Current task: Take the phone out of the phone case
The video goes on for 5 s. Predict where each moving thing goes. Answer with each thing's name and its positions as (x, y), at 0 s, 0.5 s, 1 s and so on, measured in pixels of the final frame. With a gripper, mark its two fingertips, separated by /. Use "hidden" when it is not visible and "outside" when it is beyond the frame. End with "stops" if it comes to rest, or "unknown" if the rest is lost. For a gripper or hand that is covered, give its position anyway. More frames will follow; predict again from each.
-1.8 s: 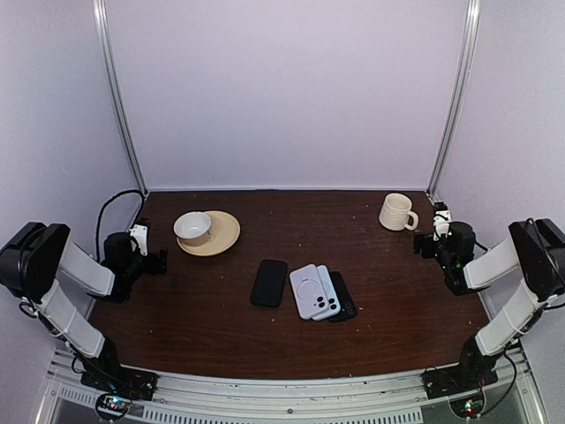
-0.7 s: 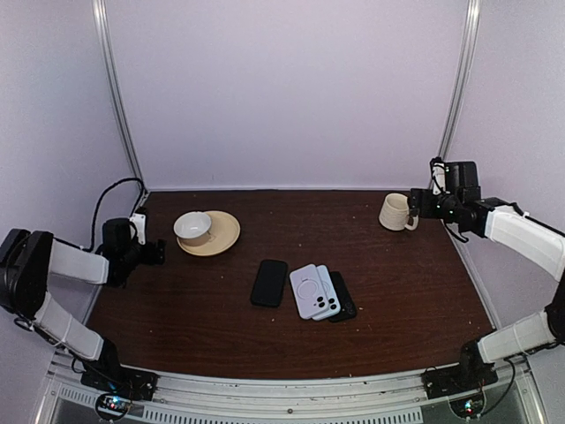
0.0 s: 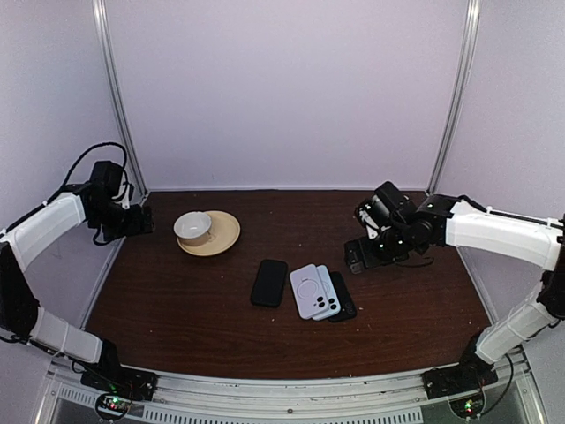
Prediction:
lavender phone case: (309, 291) (309, 291) (309, 291) (309, 291) (309, 291) (307, 283) (301, 264) (290, 245) (289, 278) (290, 313) (290, 313)
purple phone with black screen: (309, 291) (309, 291) (309, 291) (309, 291) (309, 291) (307, 283) (301, 264) (290, 245) (289, 278) (290, 313) (290, 313)
robot's left gripper: (124, 234)/(154, 227) (104, 238)/(136, 237) (97, 234)/(130, 233) (97, 234)/(130, 234) (97, 234)/(130, 234) (114, 236)/(145, 235) (171, 230)/(193, 231) (227, 235)/(241, 233) (250, 230)/(259, 221) (196, 220)/(225, 230) (168, 214)/(198, 229)
robot's right gripper: (346, 263)/(380, 255) (297, 291)/(332, 274) (293, 301)/(325, 282) (297, 308)/(327, 288) (301, 306)/(326, 289) (299, 298)/(325, 282) (296, 269)/(325, 255) (289, 262)/(313, 241) (281, 235)/(298, 221) (283, 275)/(320, 260) (275, 319)/(315, 313)

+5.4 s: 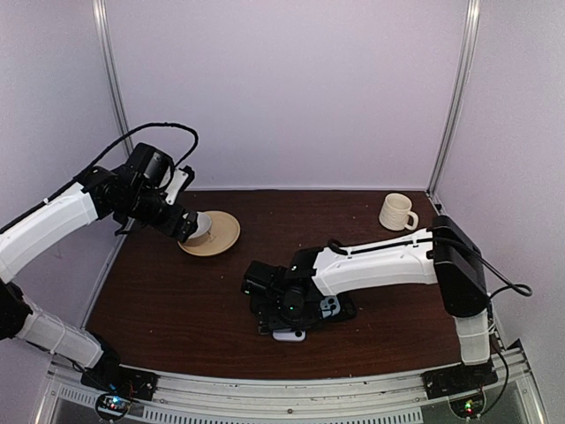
lavender phone case: (290, 313) (288, 313) (286, 304) (279, 287) (264, 264) (260, 271) (263, 299) (261, 312) (259, 317) (262, 309) (267, 290)
purple phone with black screen: (290, 313) (288, 313) (286, 304) (279, 287) (264, 264) (260, 271) (263, 299) (261, 312) (259, 317) (262, 309) (267, 292)
robot's left gripper: (165, 213)/(195, 228) (164, 213)/(194, 228) (158, 213)/(189, 229) (196, 231)/(217, 239) (221, 243)/(233, 246) (209, 253)/(204, 290) (227, 284)/(217, 314) (233, 293)/(225, 313) (232, 300)/(230, 304) (230, 296)/(229, 300) (238, 283)/(237, 288)
robot's right gripper: (269, 327)/(307, 324) (269, 327)/(307, 324) (276, 325)/(305, 321) (273, 299)/(300, 289) (261, 288)/(284, 270) (264, 293)/(282, 277) (269, 320)/(284, 306) (269, 335)/(282, 320) (268, 338)/(282, 321) (289, 301)/(312, 283) (311, 311)/(327, 279)

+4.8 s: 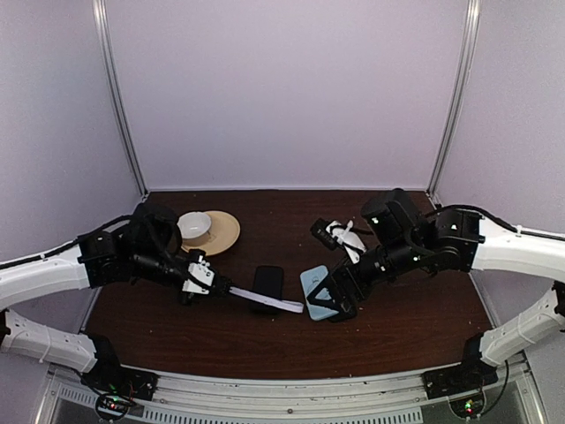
lavender phone case: (265, 299) (270, 279) (274, 264) (278, 268) (285, 286) (294, 297) (298, 302) (290, 286) (286, 286) (283, 288) (278, 298)
purple phone with black screen: (265, 300) (270, 281) (274, 266) (278, 270) (285, 287) (294, 298) (298, 304) (290, 287) (286, 287) (283, 290) (278, 299)
robot's left gripper: (235, 287)/(234, 292) (240, 274)/(239, 279) (243, 262)/(242, 267) (240, 262)/(240, 266) (228, 259)/(220, 298) (239, 256)/(228, 285) (246, 272)/(234, 297) (250, 285)/(239, 309) (248, 287)/(240, 304) (247, 294)/(242, 305) (243, 308)/(238, 316)
robot's right gripper: (309, 300)/(330, 277) (311, 316)/(320, 276) (290, 287)/(296, 262) (294, 272)/(295, 268) (304, 293)/(304, 289) (313, 291)/(313, 287) (319, 304)/(319, 300) (310, 287)/(310, 282) (305, 289)/(304, 285) (304, 290)/(303, 286) (300, 298)/(299, 294)

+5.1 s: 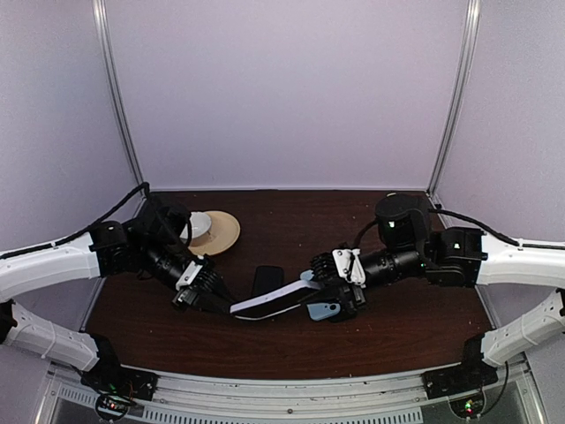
lavender phone case: (277, 299) (270, 316) (267, 328) (275, 310) (291, 251) (289, 210) (271, 213) (258, 226) (252, 234) (252, 238) (251, 240)
purple phone with black screen: (277, 301) (270, 318) (267, 330) (275, 312) (291, 252) (289, 211) (271, 214) (258, 227) (252, 235) (252, 239) (251, 241)
robot's left gripper: (242, 310)/(237, 318) (234, 331)/(228, 338) (232, 341)/(224, 349) (247, 294)/(225, 340) (222, 221)/(231, 265) (229, 231)/(227, 271) (226, 238)/(219, 261) (220, 256)/(216, 266) (221, 258)/(214, 272) (224, 257)/(213, 277) (224, 262)/(215, 277)
robot's right gripper: (299, 300)/(298, 296) (292, 313)/(290, 309) (288, 323)/(286, 319) (302, 318)/(300, 313) (314, 249)/(315, 245) (313, 216)/(315, 213) (282, 231)/(283, 227) (278, 238)/(278, 234) (278, 244)/(278, 240) stops

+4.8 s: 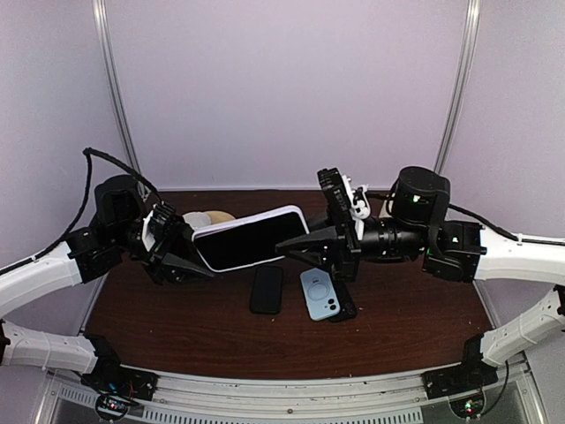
lavender phone case: (252, 238) (250, 242) (250, 241) (244, 248) (235, 259) (231, 264) (241, 257) (242, 261) (267, 249) (308, 229) (299, 241)
purple phone with black screen: (252, 239) (250, 242) (250, 241) (244, 248) (235, 259) (231, 265) (240, 261) (241, 265) (266, 253) (307, 232) (299, 245)
robot's left gripper: (223, 261)/(215, 276) (224, 263)/(216, 276) (222, 264)/(219, 270) (216, 279)/(212, 285) (205, 295)/(200, 302) (203, 298)/(198, 305) (218, 281)/(212, 293) (232, 265)/(223, 290) (228, 234)/(228, 269) (209, 212)/(217, 242) (220, 262)/(214, 290)
robot's right gripper: (277, 246)/(277, 242) (275, 249)/(275, 245) (274, 249)/(274, 245) (270, 257)/(270, 254) (258, 265)/(257, 263) (258, 271)/(257, 269) (270, 264)/(269, 262) (267, 273)/(267, 270) (284, 262)/(285, 259) (335, 235)/(337, 231) (319, 250)/(320, 246)

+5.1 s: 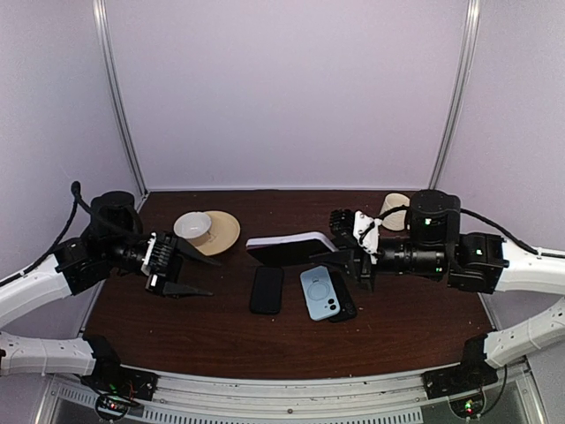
lavender phone case: (292, 247) (280, 259) (273, 268) (271, 263) (270, 260) (269, 259) (268, 259) (266, 259) (260, 259) (259, 257) (260, 271)
purple phone with black screen: (291, 252) (279, 264) (272, 273) (270, 268) (269, 265) (268, 264) (266, 265) (264, 266) (258, 266) (257, 264) (258, 277)
robot's left gripper: (220, 266)/(213, 293) (218, 273)/(211, 294) (220, 274)/(212, 297) (221, 274)/(213, 297) (222, 268)/(215, 293) (222, 259)/(216, 283) (221, 259)/(217, 281) (223, 257)/(218, 282) (231, 262)/(228, 278) (231, 262)/(230, 265) (233, 274)/(232, 277)
robot's right gripper: (312, 256)/(313, 252) (301, 266)/(301, 261) (295, 274)/(295, 269) (294, 271)/(294, 266) (289, 264)/(289, 260) (288, 266)/(288, 262) (288, 264)/(288, 259) (286, 266)/(286, 262) (277, 269)/(277, 265) (275, 267)/(275, 261) (281, 302)/(284, 253)

